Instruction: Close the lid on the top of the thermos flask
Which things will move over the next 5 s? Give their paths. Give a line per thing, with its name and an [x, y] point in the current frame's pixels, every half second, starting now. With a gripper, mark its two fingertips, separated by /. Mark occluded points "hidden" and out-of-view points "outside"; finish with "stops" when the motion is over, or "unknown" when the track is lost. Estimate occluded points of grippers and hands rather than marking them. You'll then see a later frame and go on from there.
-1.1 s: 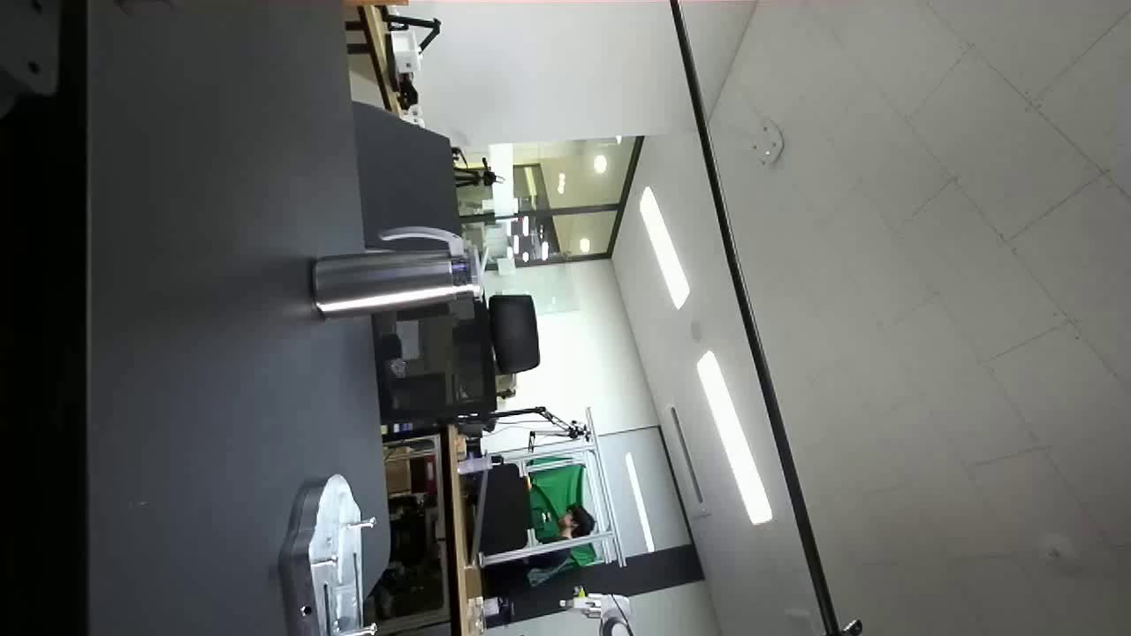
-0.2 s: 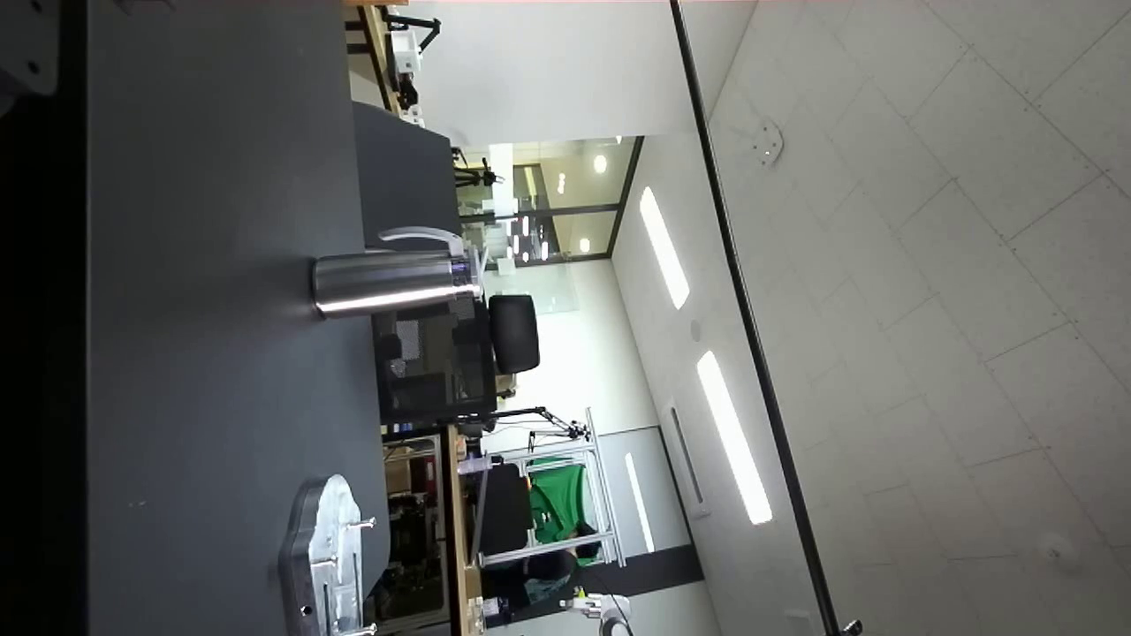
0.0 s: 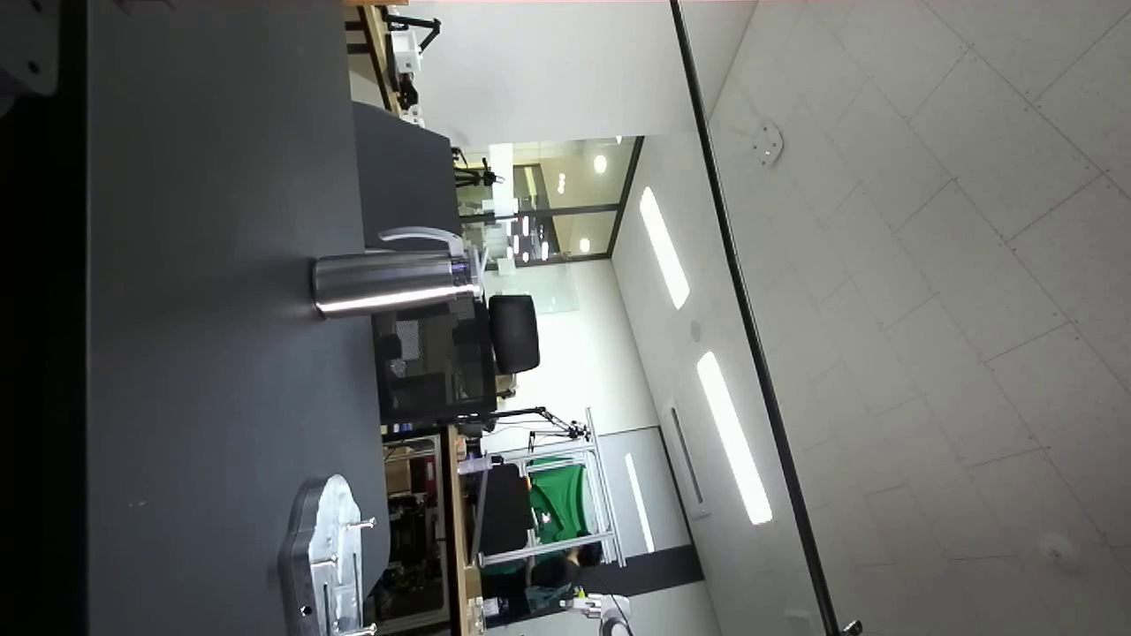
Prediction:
black robot gripper: outside outside [558, 112]/[565, 136] [566, 192]/[570, 202] [564, 217]/[567, 224] [559, 219]/[561, 226] [553, 222]/[555, 229] [534, 236]/[536, 244] [513, 250]/[515, 261] [506, 246]/[509, 255] [496, 247]/[498, 253]

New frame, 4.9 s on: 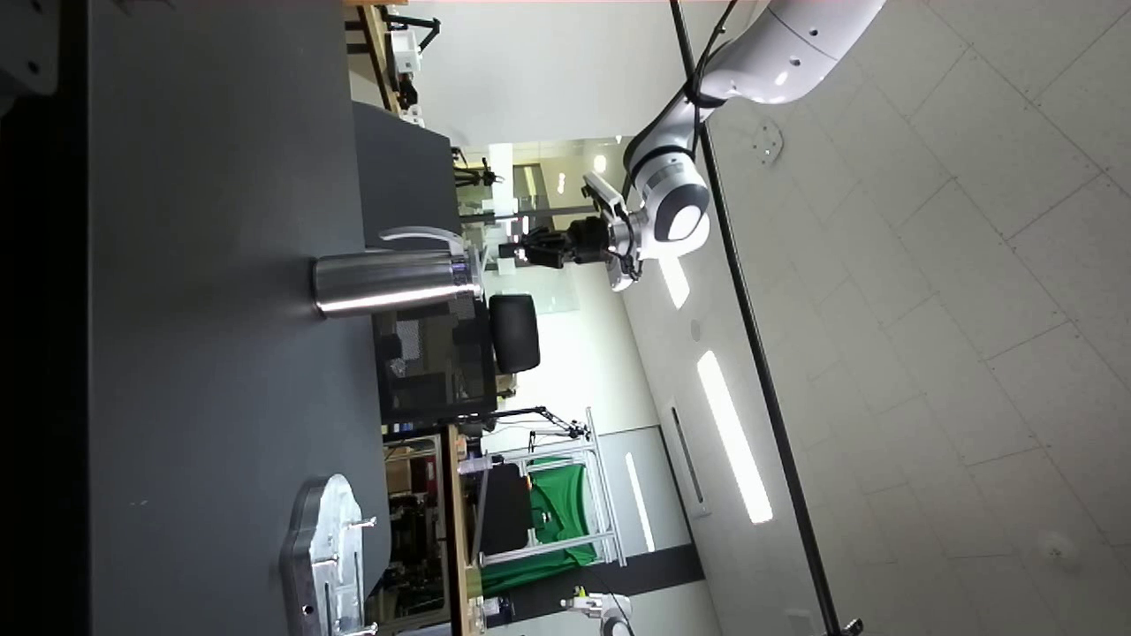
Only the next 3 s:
black robot gripper: [498, 247]/[500, 253] [491, 247]/[492, 253] [482, 247]/[484, 253] [479, 247]/[481, 253] [484, 244]/[488, 251] [520, 231]/[525, 247] [530, 223]/[536, 250]

